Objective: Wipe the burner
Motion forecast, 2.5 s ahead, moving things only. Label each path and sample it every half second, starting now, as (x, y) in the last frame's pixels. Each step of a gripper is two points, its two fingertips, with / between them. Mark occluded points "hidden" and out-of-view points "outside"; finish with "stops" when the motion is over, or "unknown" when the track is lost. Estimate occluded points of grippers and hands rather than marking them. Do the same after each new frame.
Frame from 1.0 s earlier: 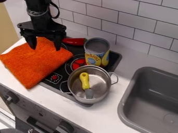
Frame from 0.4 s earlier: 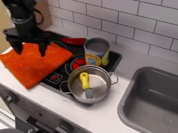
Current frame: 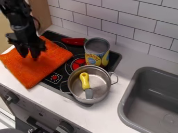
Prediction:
orange cloth: (35, 61) (35, 60) (37, 58) (46, 55) (48, 54) (51, 54)
red chili pepper: (74, 41) (74, 41) (74, 41) (75, 41) (76, 40) (78, 39)
black robot gripper: (24, 58)/(35, 60) (31, 64)/(34, 65) (34, 62)/(37, 62) (45, 57)/(49, 58) (45, 55)/(53, 55) (46, 52)/(58, 52)

